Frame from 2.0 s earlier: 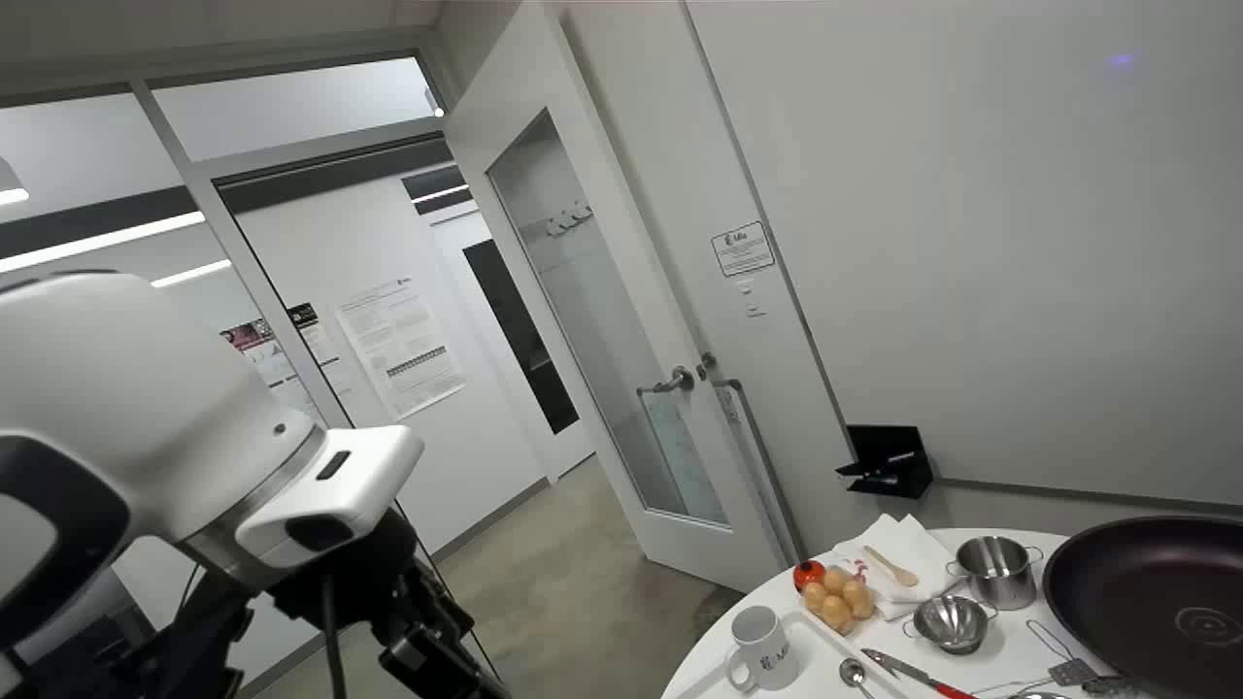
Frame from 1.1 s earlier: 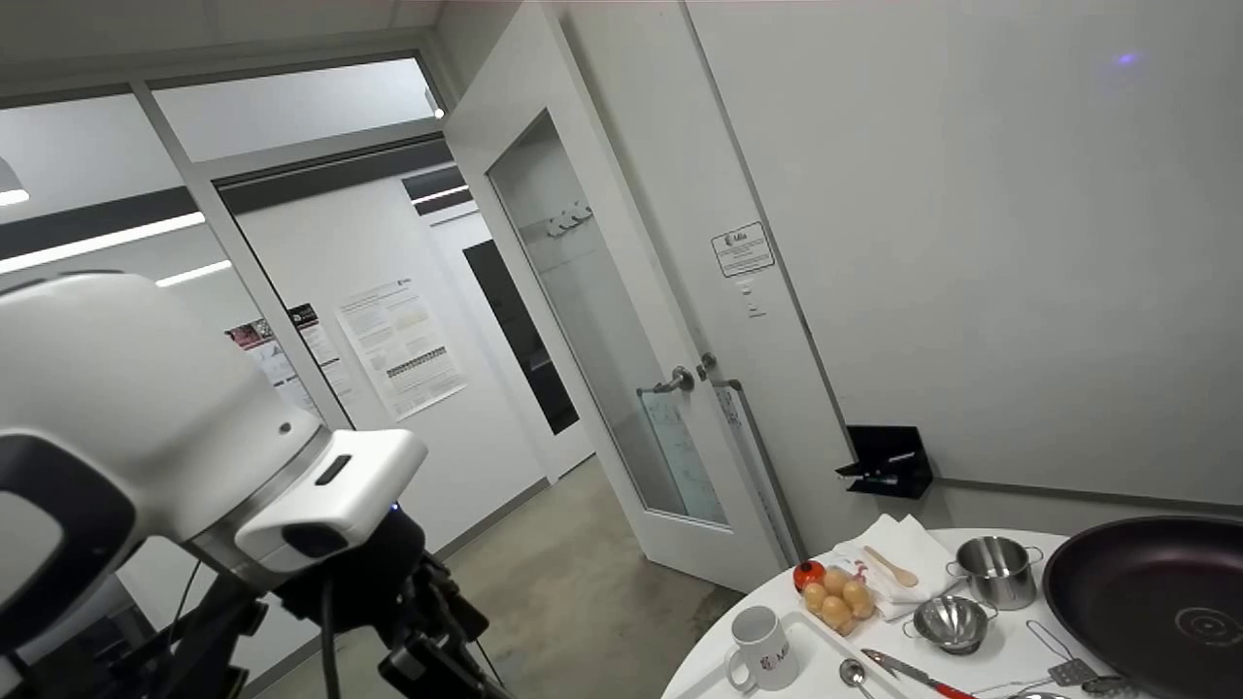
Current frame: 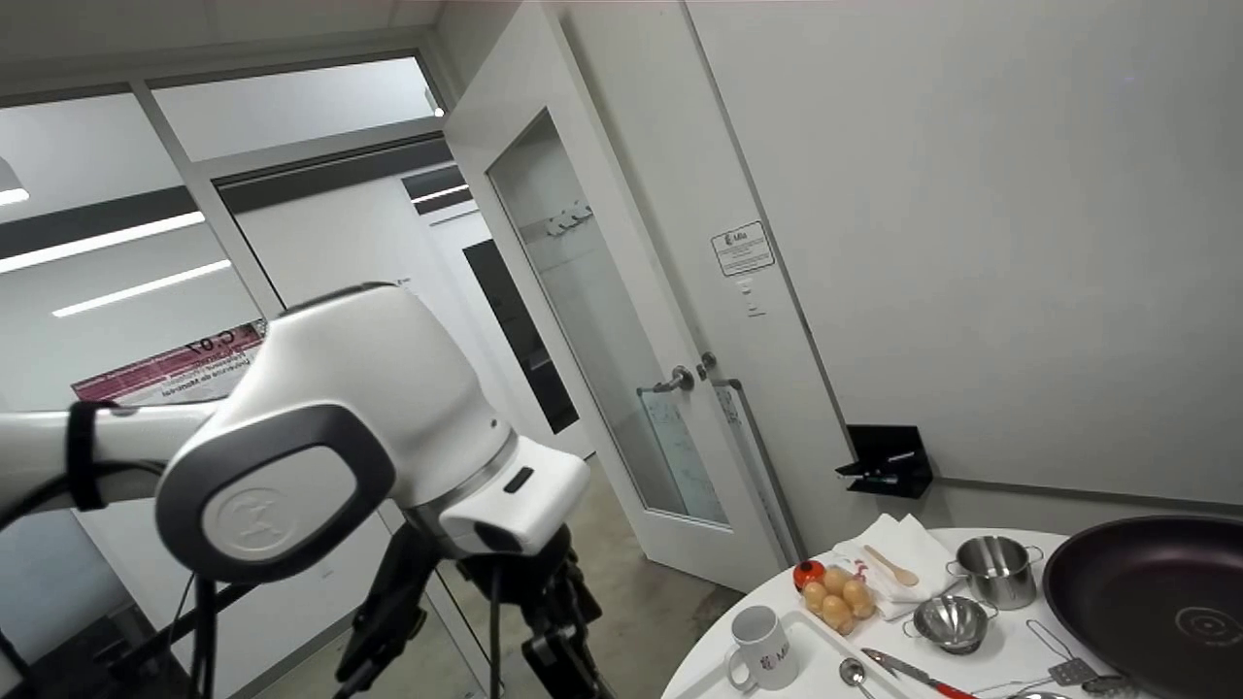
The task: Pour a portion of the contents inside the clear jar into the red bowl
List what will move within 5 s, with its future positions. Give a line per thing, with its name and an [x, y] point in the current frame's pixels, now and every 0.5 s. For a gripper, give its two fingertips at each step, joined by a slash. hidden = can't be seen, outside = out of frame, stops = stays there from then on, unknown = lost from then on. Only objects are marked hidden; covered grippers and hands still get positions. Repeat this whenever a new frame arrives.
gripper: outside/[596, 623] outside outside outside outside outside outside outside outside outside outside

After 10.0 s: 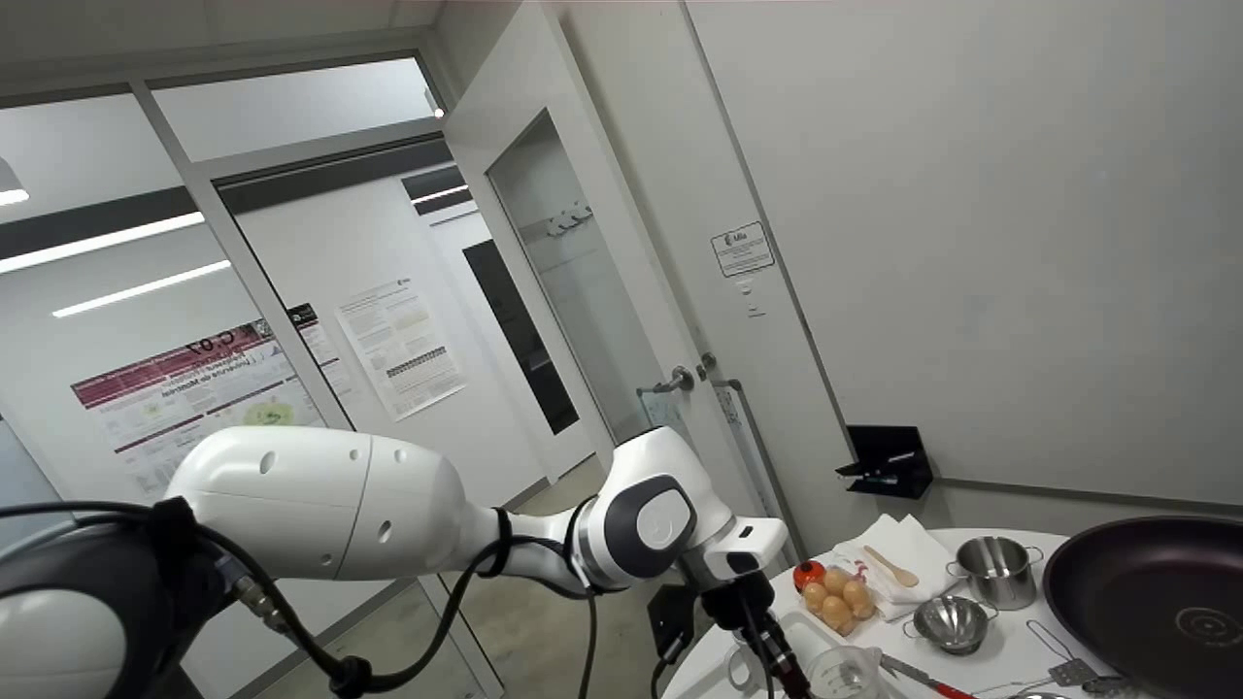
clear plastic jar: [845, 680] [859, 668] [860, 662] [832, 642] [777, 627] [802, 663] [794, 678] [796, 676] [778, 673] [760, 676] [747, 683]
gripper: outside outside/[822, 692] outside/[824, 690] [825, 673]/[807, 670] [775, 647]/[758, 649] [800, 690]/[782, 691] outside outside outside outside outside

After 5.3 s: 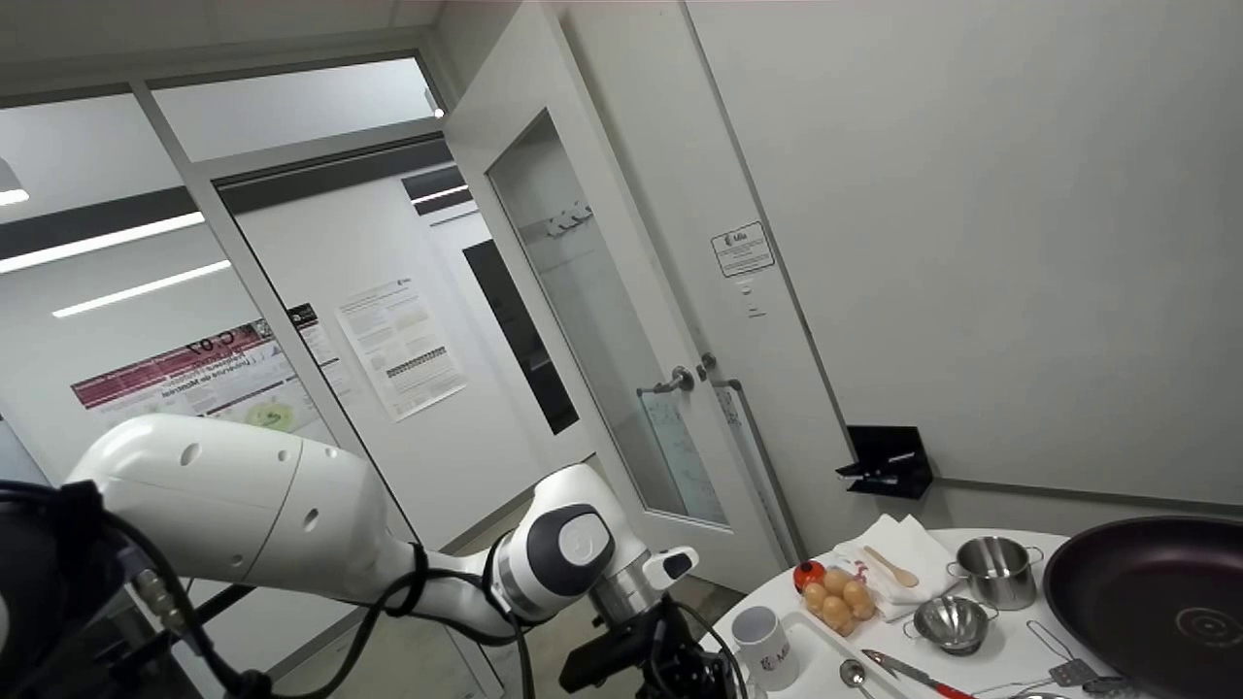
clear plastic jar: [740, 687] hidden hidden [730, 687] [727, 678] [729, 671] [745, 678] [726, 662] [723, 675] [725, 689] [726, 685]
gripper: outside outside outside outside [713, 686]/outside [722, 642]/[705, 659] [739, 660]/[720, 675] [713, 613]/[694, 627] [720, 638]/[701, 650] [726, 664]/[705, 675] [725, 645]/[704, 656]

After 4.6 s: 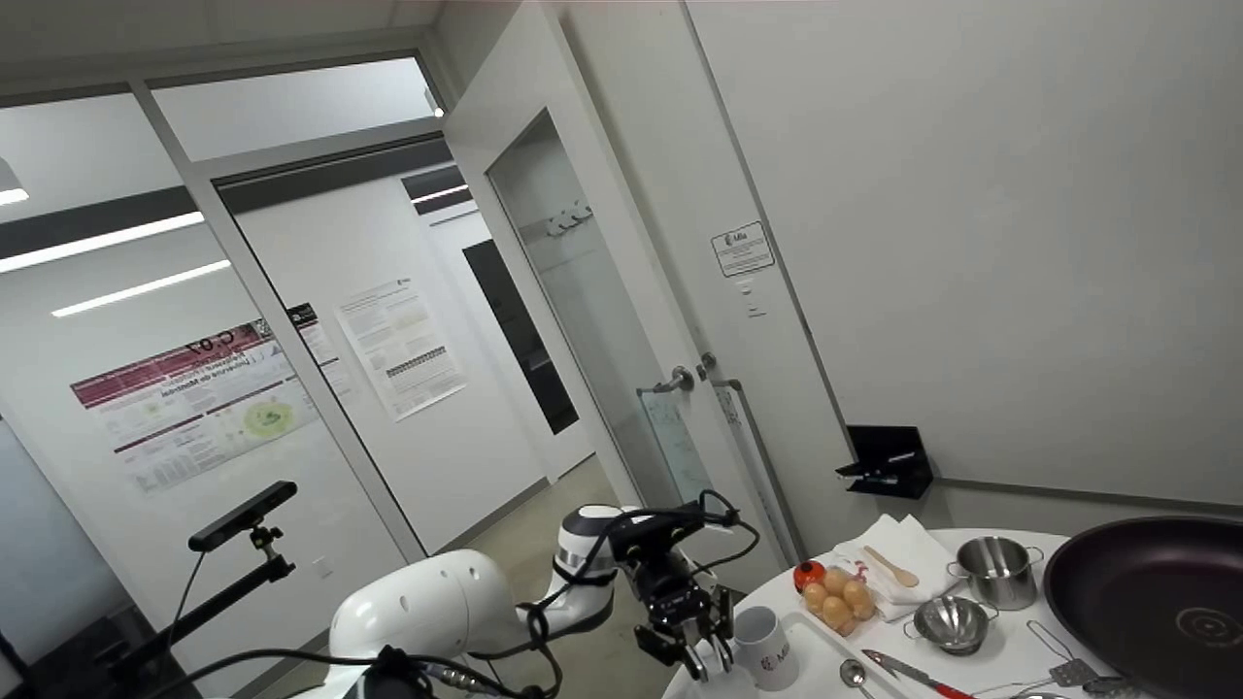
clear plastic jar: [726, 689] [726, 684] [723, 680] [723, 670] [726, 687] [730, 688] [733, 688] [739, 668] [746, 641] [762, 620] [821, 655]
gripper: [726, 663]/[705, 673] [725, 643]/[703, 653] [722, 635]/[700, 644] [718, 618]/[697, 627] [729, 649]/[707, 657] outside outside outside [737, 650]/[720, 651] [752, 615]/[737, 613] [795, 656]/[784, 648]

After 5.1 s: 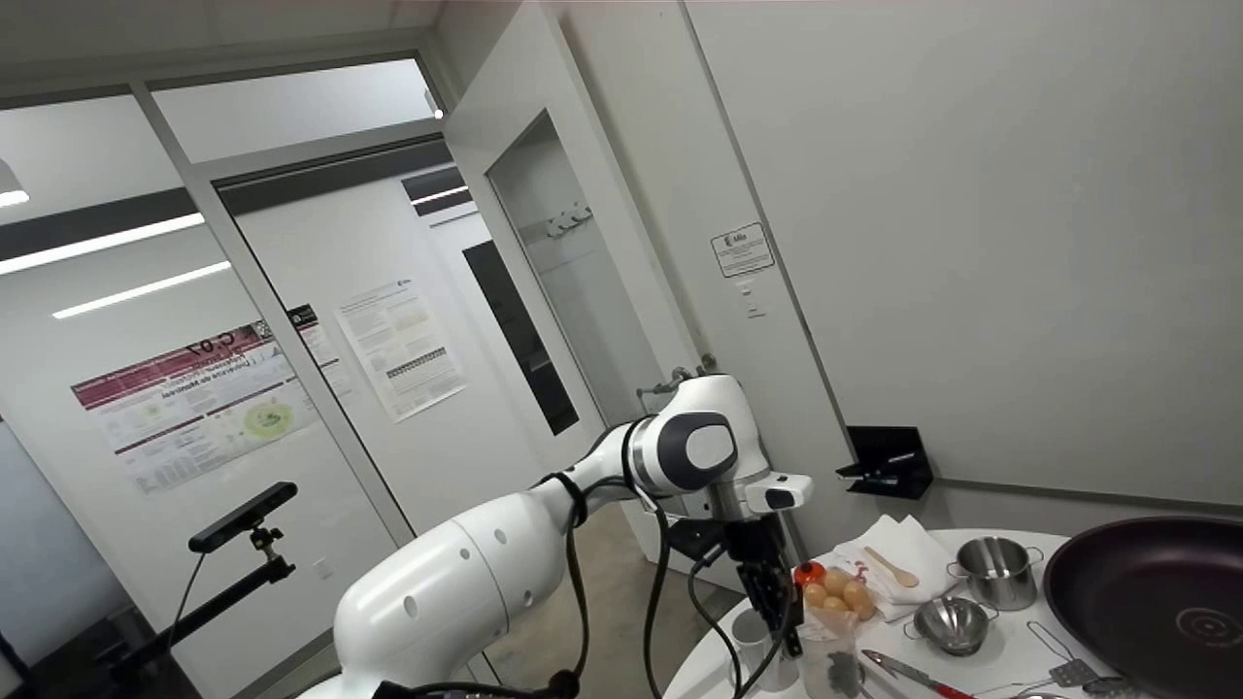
clear plastic jar: [829, 660] [857, 667] [868, 682] [874, 684] [875, 686] [886, 691] hidden hidden hidden hidden hidden
gripper: [798, 660]/[788, 652] [819, 671]/[814, 659] [825, 694]/[829, 680] [829, 697]/[834, 683] outside/[844, 690] outside outside outside outside outside outside

